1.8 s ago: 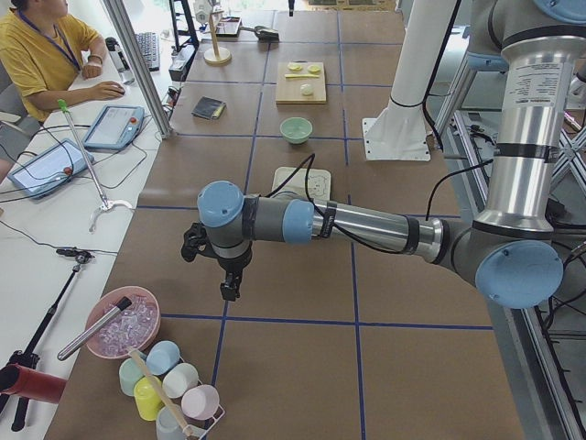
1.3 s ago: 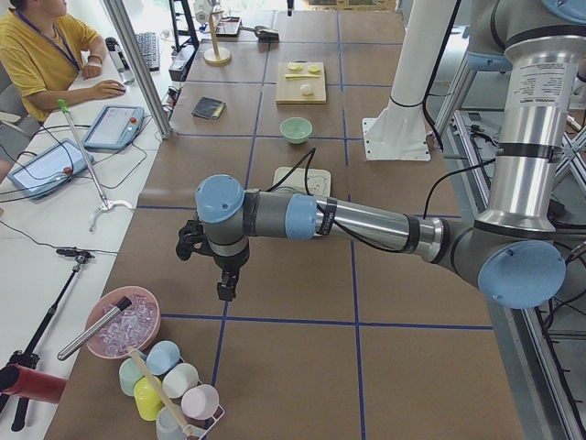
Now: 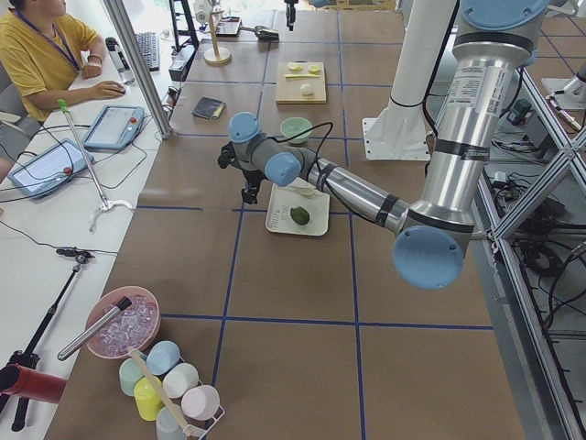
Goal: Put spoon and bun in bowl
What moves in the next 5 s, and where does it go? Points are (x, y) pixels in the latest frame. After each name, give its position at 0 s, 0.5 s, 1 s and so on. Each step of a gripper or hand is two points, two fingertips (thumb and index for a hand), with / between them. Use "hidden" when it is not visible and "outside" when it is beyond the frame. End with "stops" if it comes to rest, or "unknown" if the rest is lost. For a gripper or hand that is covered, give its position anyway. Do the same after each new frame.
white spoon: (301, 190) (301, 190) (301, 190) (301, 190) (301, 190) (299, 177) (293, 149) (287, 122) (288, 120) hidden hidden
human hand on the right: (83, 71)/(86, 77) (81, 70)/(85, 76) (86, 65)/(91, 69) (96, 56)/(102, 56) (106, 48)/(113, 44) (112, 43)/(119, 38) stops
robot's left gripper: (255, 202)/(268, 181) (277, 185)/(287, 168) (286, 190)/(295, 176) (288, 191)/(295, 179) (289, 192)/(294, 183) (290, 188)/(292, 185) (285, 157)/(286, 154) (284, 125)/(285, 122) (285, 120)/(286, 116) (283, 126)/(289, 111) (264, 148)/(272, 129)
robot's right gripper: (293, 32)/(291, 28) (293, 33)/(291, 29) (293, 33)/(291, 29) (293, 34)/(292, 29) (294, 34)/(292, 30) (294, 34)/(292, 30) (294, 34)/(292, 30) (294, 34)/(292, 30) (294, 34)/(292, 30) (294, 38)/(292, 34) (291, 55)/(291, 51)

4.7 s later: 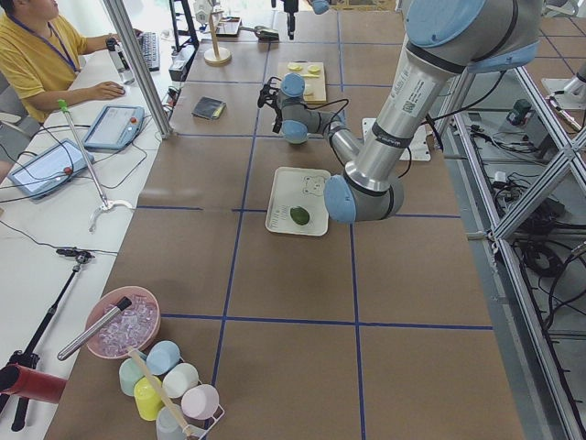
white bun: (307, 89) (307, 89) (307, 89) (307, 89) (307, 89) (304, 91) (301, 95) (293, 100) hidden hidden (299, 134)
robot's left gripper: (277, 130)/(284, 112) (262, 157)/(272, 138) (266, 163)/(277, 143) (267, 161)/(277, 142) (266, 161)/(277, 142) (266, 161)/(277, 142) (268, 161)/(279, 142) (270, 171)/(281, 150) (270, 172)/(281, 151) (270, 172)/(281, 151) (266, 187)/(279, 167)
robot's right gripper: (294, 41)/(292, 37) (292, 66)/(293, 61) (303, 85)/(303, 79) (306, 91)/(306, 83) (308, 94)/(308, 86) (308, 95)/(308, 90) (303, 98)/(303, 94) (291, 114)/(294, 110) (296, 126)/(299, 122) (297, 128)/(301, 122) (292, 103)/(298, 97)

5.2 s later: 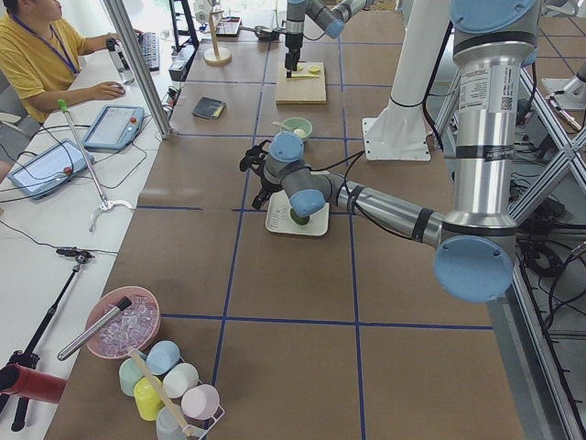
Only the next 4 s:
robot's left gripper: (258, 207)/(274, 188) (226, 261)/(248, 242) (213, 279)/(234, 254) (240, 293)/(256, 264) (245, 300)/(260, 270) (244, 297)/(258, 267) (243, 295)/(256, 265) (233, 289)/(248, 260) (237, 293)/(250, 263)
robot's right gripper: (290, 78)/(295, 72) (281, 35)/(283, 29) (281, 20)/(281, 14) (286, 17)/(285, 12) (285, 15)/(284, 10) (285, 16)/(284, 11) (288, 22)/(287, 16) stops

